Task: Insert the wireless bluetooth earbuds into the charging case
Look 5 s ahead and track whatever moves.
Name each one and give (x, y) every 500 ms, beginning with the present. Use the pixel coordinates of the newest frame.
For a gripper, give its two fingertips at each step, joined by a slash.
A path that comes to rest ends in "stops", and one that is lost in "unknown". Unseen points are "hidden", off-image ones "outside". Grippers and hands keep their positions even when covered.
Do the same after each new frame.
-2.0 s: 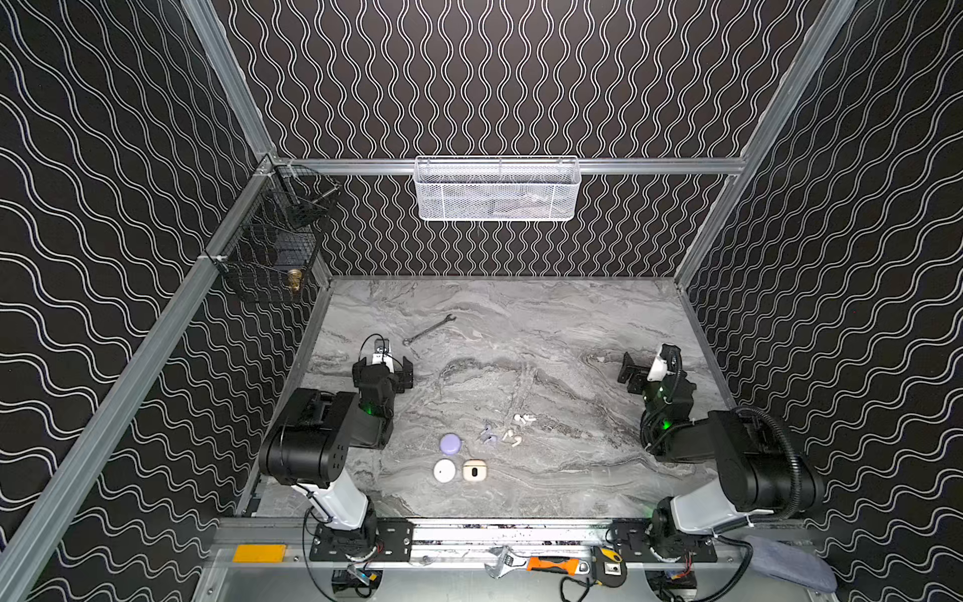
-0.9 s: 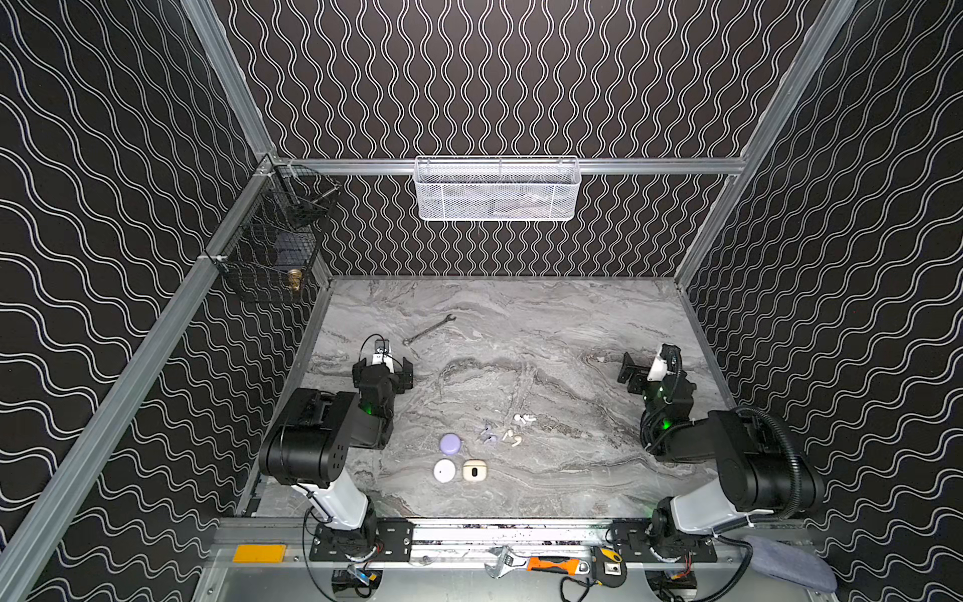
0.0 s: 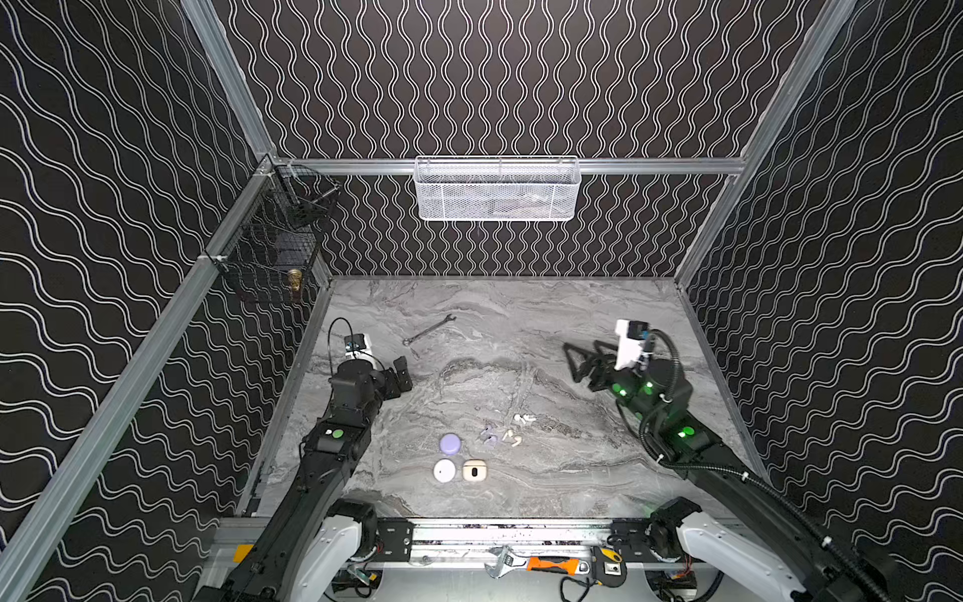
cream charging case: (476, 471) (476, 471) (476, 471) hidden hidden hidden hidden hidden (500, 379) stops
robot's left gripper: (366, 368)/(404, 359) (355, 395)/(392, 381) (362, 396)/(398, 384) (369, 402)/(405, 392) (368, 404)/(404, 393) (368, 404)/(404, 393) (368, 404)/(404, 393) (382, 385)/(416, 373) (428, 361)/(450, 361) (474, 360)/(487, 376) (496, 374)/(505, 388)
robot's right gripper: (562, 347)/(590, 342) (490, 433)/(507, 408) (478, 473)/(491, 441) (467, 475)/(478, 446) (470, 486)/(478, 459) (471, 483)/(477, 462) (472, 483)/(477, 467) (461, 443)/(470, 425) (497, 386)/(507, 369) stops

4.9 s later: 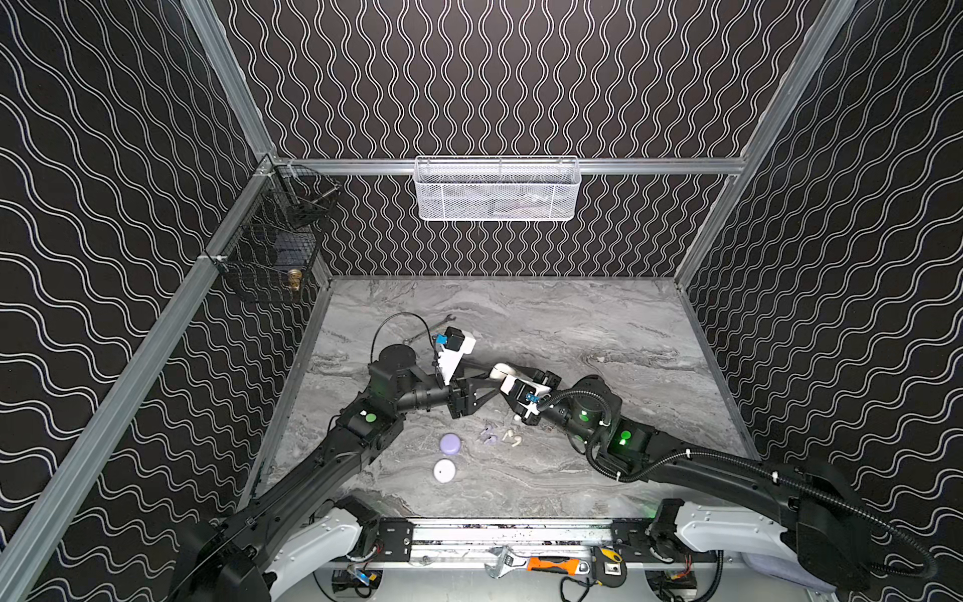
cream charging case: (503, 373) (503, 375) (498, 376) (498, 378) (484, 403) (485, 408) (485, 408) (486, 409) (485, 408) (484, 400) (478, 401)
robot's left gripper: (494, 371)/(503, 385) (498, 376)/(505, 387) (498, 375)/(505, 385) (501, 378)/(502, 379) (484, 404)/(487, 412) (485, 406)/(488, 415) (485, 408)/(488, 417) (486, 411)/(488, 420) (485, 412)/(487, 421) (484, 405)/(487, 414) (480, 404)/(483, 411)
robot's right gripper: (496, 383)/(505, 365) (495, 383)/(506, 365) (491, 384)/(502, 366) (491, 386)/(506, 360) (517, 406)/(537, 374) (502, 420)/(514, 387) (494, 411)/(504, 385) (497, 400)/(507, 379) (491, 398)/(500, 378) (500, 388)/(517, 358) (539, 377)/(563, 369)

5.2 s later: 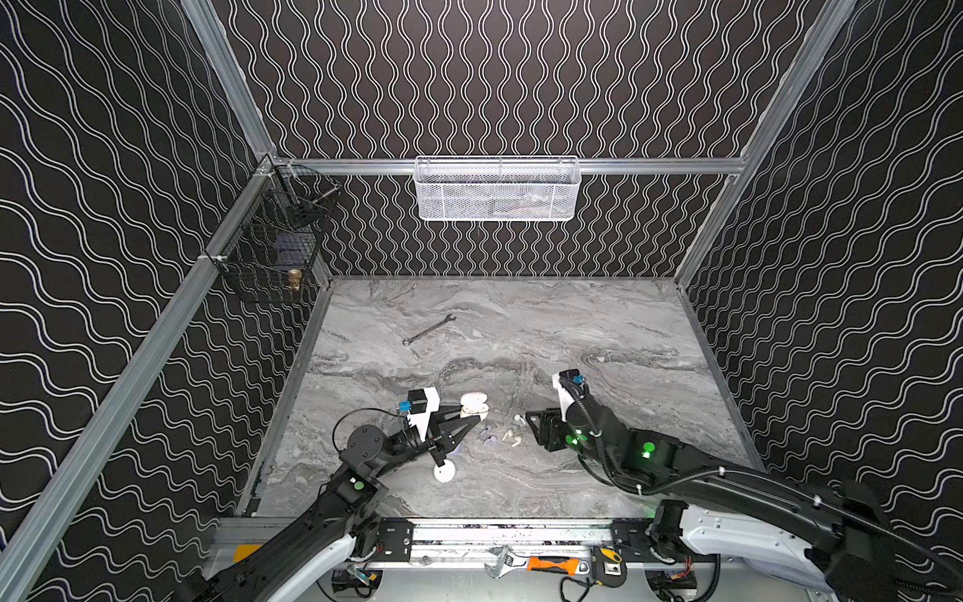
cream charging case: (474, 405) (472, 406) (468, 404) (465, 402) (465, 403) (465, 403) (465, 403) (448, 397) (438, 398) (440, 399) (452, 405)
robot's left gripper: (475, 410)/(478, 417) (473, 410)/(476, 417) (469, 407)/(473, 413) (468, 406)/(472, 411) (466, 407)/(471, 413) (466, 407)/(470, 413) (465, 408)/(470, 414) (447, 402)/(453, 407) (439, 402)/(445, 407) (442, 404)/(448, 408) (458, 410)/(463, 416)
robot's right gripper: (526, 415)/(545, 411) (512, 435)/(529, 433) (509, 438)/(527, 434) (516, 443)/(533, 439) (515, 446)/(531, 442) (522, 447)/(538, 444) (512, 441)/(527, 438) (510, 442)/(523, 440) (510, 440)/(519, 438) (513, 441)/(519, 440) (506, 413)/(512, 412)

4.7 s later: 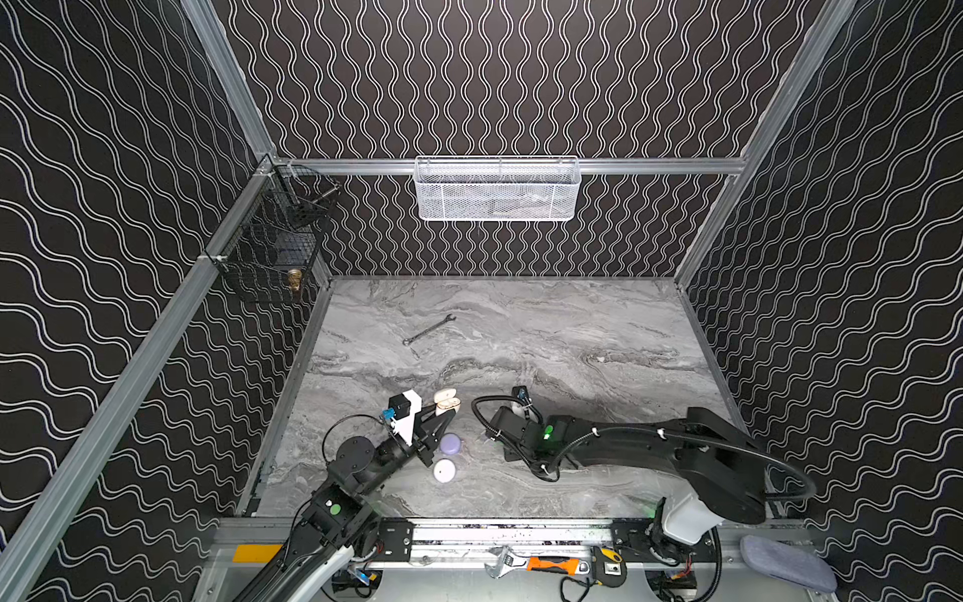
cream charging case: (447, 400) (456, 408) (461, 416) (462, 425) (459, 430) stops
cream earbud: hidden hidden (479, 411) (481, 414) (479, 422) (475, 422) (471, 421) (470, 425) (471, 432) stops
robot's left gripper: (448, 406)/(453, 411) (463, 413)/(467, 421) (462, 421)/(465, 430) (464, 429)/(466, 439) (462, 434)/(464, 444) stops
robot's right gripper: (514, 435)/(520, 434) (500, 407)/(506, 405) (474, 412)/(480, 408) (477, 416)/(482, 411) (476, 424)/(481, 418) (472, 423)/(478, 418) (467, 423)/(473, 417) (464, 430)/(471, 424) (468, 434)/(475, 428) stops

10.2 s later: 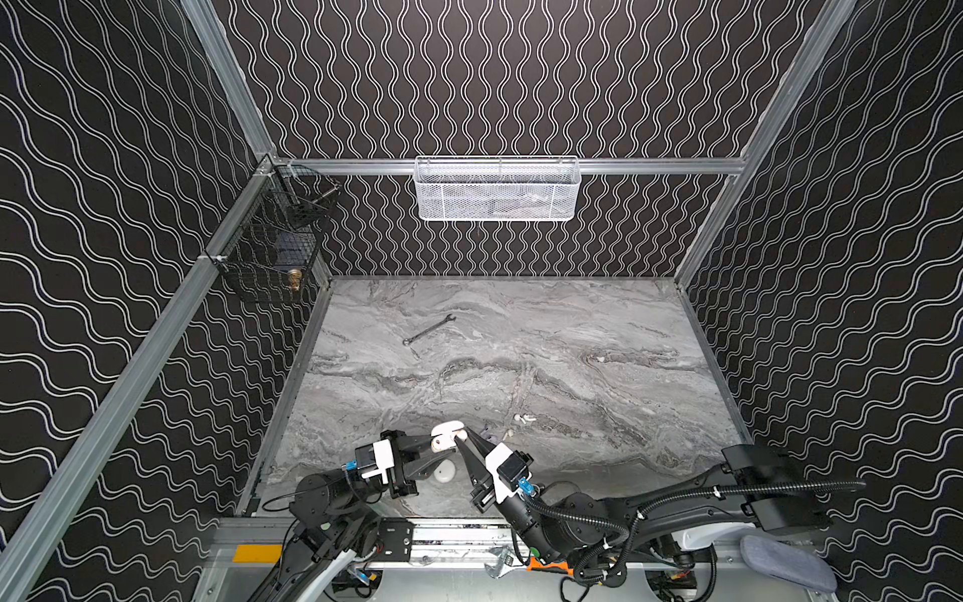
cream charging case: (447, 435) (445, 435) (445, 435) (450, 436) (452, 434) (454, 432) (461, 429) (469, 425) (468, 414) (463, 408) (461, 407)
cream earbud: (460, 435) (457, 435) (454, 437) (459, 438) hidden hidden hidden (480, 426) (475, 416) (471, 409) (469, 408)
robot's left gripper: (449, 438)/(452, 449) (447, 436)/(450, 447) (445, 436)/(448, 446) (454, 440)/(456, 450) (455, 440)/(458, 450) (457, 437)/(459, 447) (458, 436)/(460, 447) (471, 431)/(473, 440) (469, 416)/(472, 423) (463, 412)/(467, 419) (461, 411)/(465, 417)
robot's right gripper: (457, 437)/(464, 431) (452, 441)/(464, 430) (454, 447)/(474, 425) (463, 428)/(484, 404) (453, 429)/(472, 406) (452, 425)/(471, 401) (452, 424)/(482, 392) (475, 398)/(510, 369) (515, 406)/(540, 400) (500, 431)/(519, 429) (490, 431)/(508, 429)

